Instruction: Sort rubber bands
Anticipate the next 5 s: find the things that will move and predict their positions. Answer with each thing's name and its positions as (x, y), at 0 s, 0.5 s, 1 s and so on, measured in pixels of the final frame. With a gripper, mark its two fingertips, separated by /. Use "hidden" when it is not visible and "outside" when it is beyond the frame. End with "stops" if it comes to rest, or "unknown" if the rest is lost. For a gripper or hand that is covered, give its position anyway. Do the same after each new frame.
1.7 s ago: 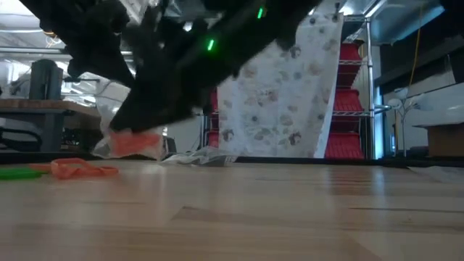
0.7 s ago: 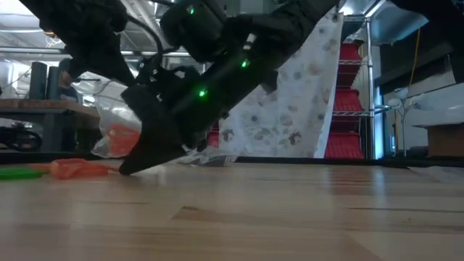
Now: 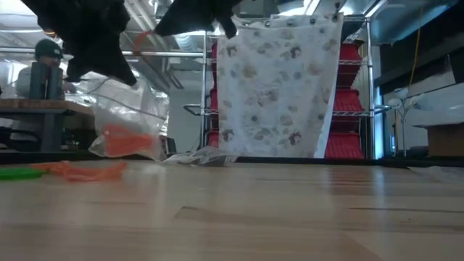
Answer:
clear zip bag: (130, 119) (134, 115) (137, 111) (135, 111) (128, 114) (115, 111) (111, 109) (111, 107) (110, 105) stops
orange rubber band: (143, 43) (145, 76) (148, 109) (146, 122) (137, 125) (122, 123) (115, 123) (115, 122) (115, 120) stops
orange rubber band: (95, 172) (95, 172) (94, 172) (94, 172) (94, 172) (94, 172) (94, 172) (94, 172) (97, 172) (103, 172) (111, 141)
robot's left gripper: (135, 83)/(135, 83) (142, 70)/(142, 70) (142, 71)/(142, 71) (142, 71)/(142, 71) (132, 77)/(132, 77) (124, 73)/(124, 73) (117, 70)/(117, 70) (120, 66)/(120, 66) stops
robot's right gripper: (158, 35)/(158, 35) (161, 62)/(161, 62) (164, 68)/(176, 72) (156, 57)/(171, 72) (138, 49)/(154, 67) (118, 111)/(137, 119) (90, 125)/(113, 131) (80, 130)/(104, 134) (79, 135)/(103, 140) (96, 180)/(117, 174) (105, 175)/(107, 175)

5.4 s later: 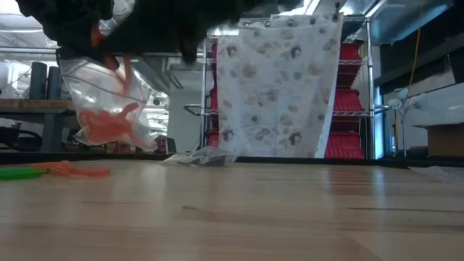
clear zip bag: (108, 104) (125, 99) (125, 98) (123, 98) (120, 97) (120, 96) (120, 95) (119, 95) (121, 98) (124, 102) (132, 104)
orange rubber band: (118, 117) (138, 112) (139, 111) (134, 110) (128, 109) (127, 108) (127, 108) (126, 108) (129, 112) (132, 116) (139, 117)
orange rubber band: (112, 61) (127, 43) (141, 93) (136, 98) (130, 104) (129, 103) (129, 103) (128, 103) (132, 106) (135, 109) (143, 111)
orange rubber band: (83, 170) (83, 170) (83, 170) (83, 170) (83, 170) (78, 169) (89, 124) (109, 51) (116, 84) (122, 117) (130, 120)
robot's left gripper: (117, 68)/(117, 68) (132, 59)/(132, 59) (131, 60)/(131, 60) (115, 62)/(115, 62) (123, 62)/(123, 62) (126, 60)/(126, 60) (126, 60)/(126, 60) (123, 60)/(123, 60) (128, 65)/(128, 65) (130, 65)/(130, 65) (136, 68)/(136, 68)
robot's right gripper: (100, 59)/(100, 59) (117, 30)/(117, 30) (125, 39)/(139, 50) (143, 54)/(155, 64) (86, 145)/(105, 143) (103, 170)/(120, 166) (102, 176)/(103, 176) (130, 61)/(130, 61) (140, 42)/(141, 43) (142, 51)/(155, 59) (108, 59)/(126, 71)

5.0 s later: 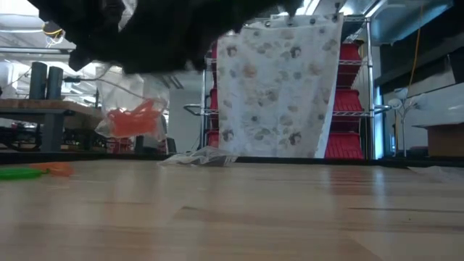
clear zip bag: (132, 104) (133, 106) (130, 105) (128, 105) (121, 106) (120, 108) (115, 105) (103, 98) (96, 94) (94, 94) (105, 91)
orange rubber band: (139, 117) (139, 119) (137, 119) (135, 120) (129, 123) (128, 126) (125, 122) (114, 116) (105, 113) (98, 113) (120, 108)
orange rubber band: (143, 111) (142, 112) (140, 113) (139, 113) (134, 114) (134, 117) (131, 113) (121, 106) (113, 102) (107, 103) (128, 98)
orange rubber band: (130, 120) (130, 122) (129, 122) (127, 123) (118, 127) (117, 130) (113, 128) (102, 124) (93, 121) (85, 120) (110, 117)
orange rubber band: (51, 168) (51, 168) (74, 140) (97, 112) (104, 56) (113, 78) (109, 122) (95, 120) (86, 117) (78, 115) (103, 114)
robot's left gripper: (136, 68)/(136, 68) (137, 68)/(137, 68) (137, 68)/(137, 68) (134, 68)/(134, 68) (123, 73)/(123, 73) (126, 68)/(126, 68) (126, 67)/(126, 67) (112, 47)/(112, 47) stops
robot's right gripper: (108, 59)/(126, 71) (80, 156)/(100, 156) (54, 181)/(75, 178) (94, 149)/(95, 149) (130, 44)/(130, 44) (128, 69)/(128, 69) (142, 80)/(154, 82) (188, 63)/(188, 64) (152, 76)/(152, 70) (145, 87)/(143, 77) (153, 78)/(152, 74)

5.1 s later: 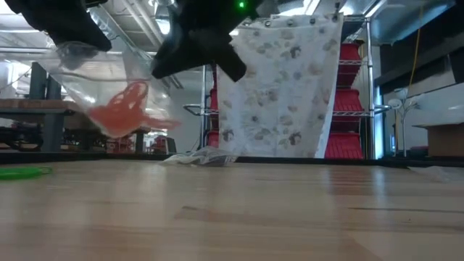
clear zip bag: (107, 90) (96, 95) (96, 94) (96, 95) (93, 105) (94, 127) (104, 142) (104, 142) (104, 136) (105, 124) (102, 115)
orange rubber band: (125, 107) (108, 115) (104, 113) (96, 112) (92, 124) (98, 145) (113, 155) (113, 155) (117, 152) (125, 147) (128, 144)
orange rubber band: (132, 96) (115, 105) (112, 104) (106, 100) (102, 113) (106, 135) (119, 147) (118, 147) (123, 144) (134, 137) (141, 133)
orange rubber band: (115, 116) (96, 123) (91, 122) (83, 121) (80, 131) (88, 150) (105, 159) (105, 159) (108, 157) (114, 153) (114, 153)
orange rubber band: (108, 114) (88, 119) (83, 118) (77, 116) (74, 126) (82, 147) (99, 157) (99, 157) (101, 155) (107, 151) (105, 150)
robot's left gripper: (109, 48)/(109, 48) (109, 48)/(109, 48) (109, 48)/(109, 48) (109, 48)/(109, 48) (109, 48)/(109, 48) (104, 92)/(104, 92) (107, 122)/(107, 122) (109, 118)/(109, 118) (109, 118)/(109, 118) (104, 108)/(103, 107) (53, 63)/(38, 41)
robot's right gripper: (155, 75)/(153, 71) (154, 83)/(152, 77) (141, 72)/(141, 75) (137, 76)/(137, 77) (141, 68)/(141, 68) (153, 41)/(153, 41) (152, 77)/(160, 81) (133, 104)/(137, 100) (132, 126)/(135, 122) (138, 113)/(138, 113) (146, 78)/(146, 78)

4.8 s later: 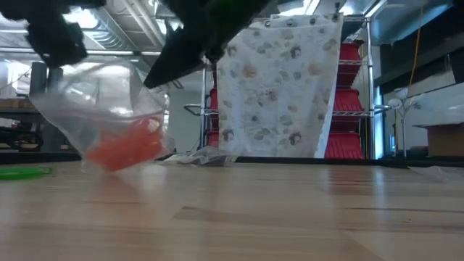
clear zip bag: (106, 116) (102, 112) (97, 109) (92, 108) (106, 104) (94, 110) (86, 109) (96, 113) (92, 123) (83, 130) (78, 138)
orange rubber band: (131, 143) (131, 147) (127, 144) (123, 146) (134, 128) (111, 147) (110, 147) (125, 147) (116, 152) (100, 158) (91, 162)
orange rubber band: (142, 133) (146, 134) (142, 131) (140, 133) (145, 112) (130, 133) (129, 133) (141, 132) (131, 141) (117, 152) (109, 156)
orange rubber band: (118, 151) (116, 155) (109, 154) (105, 156) (117, 142) (88, 157) (88, 157) (106, 158) (96, 162) (79, 165) (71, 168)
orange rubber band: (110, 148) (106, 152) (98, 152) (94, 154) (107, 144) (77, 154) (76, 155) (94, 156) (84, 159) (67, 163) (59, 165)
robot's left gripper: (79, 66)/(69, 48) (32, 64)/(7, 33) (70, 82)/(57, 58) (86, 63)/(62, 50) (109, 69)/(87, 63) (100, 80)/(73, 70) (96, 81)/(53, 69) (118, 92)/(93, 86) (95, 99)/(95, 99) (86, 98)/(86, 98) (86, 111)/(86, 111)
robot's right gripper: (148, 87)/(148, 87) (147, 73)/(147, 73) (147, 73)/(147, 73) (142, 72)/(142, 72) (117, 51)/(117, 51) (126, 63)/(126, 63) (127, 65)/(127, 65) (127, 65)/(127, 65) (131, 63)/(132, 64) (110, 15)/(123, 27) (144, 125)/(154, 127)

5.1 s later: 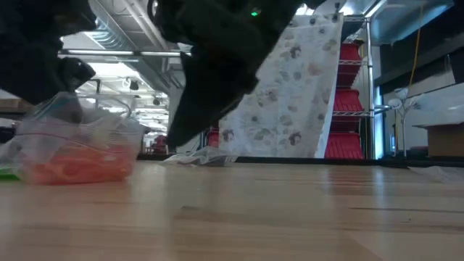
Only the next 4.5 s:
clear zip bag: (75, 141) (79, 142) (80, 145) (81, 149) (82, 153) (83, 153) (88, 154) stops
orange rubber band: (86, 164) (90, 165) (91, 165) (91, 165) (91, 165) (94, 165) (97, 167) (99, 168) stops
orange rubber band: (104, 159) (108, 160) (110, 160) (112, 161) (113, 161) (116, 161) (121, 163) (123, 164) stops
orange rubber band: (66, 169) (71, 170) (71, 170) (71, 170) (70, 170) (74, 170) (77, 171) (79, 171) (81, 171) (83, 171)
orange rubber band: (54, 166) (58, 167) (57, 167) (56, 167) (55, 167) (59, 167) (62, 168) (65, 167) (67, 167) (69, 166)
robot's left gripper: (81, 123)/(81, 123) (87, 115)/(87, 115) (92, 132)/(92, 132) (121, 72)/(121, 72) (96, 169)/(96, 169) (97, 172)/(97, 172) (97, 172)/(97, 172) (79, 184)/(79, 184) (86, 139)/(86, 139) (124, 88)/(123, 85)
robot's right gripper: (169, 142)/(175, 142) (96, 45)/(113, 57) (179, 185)/(188, 182) (125, 153)/(141, 154) (134, 120)/(147, 122) (124, 129)/(137, 135) (134, 148)/(135, 148) (182, 134)/(182, 134) (170, 118)/(178, 121) (212, 113)/(222, 118)

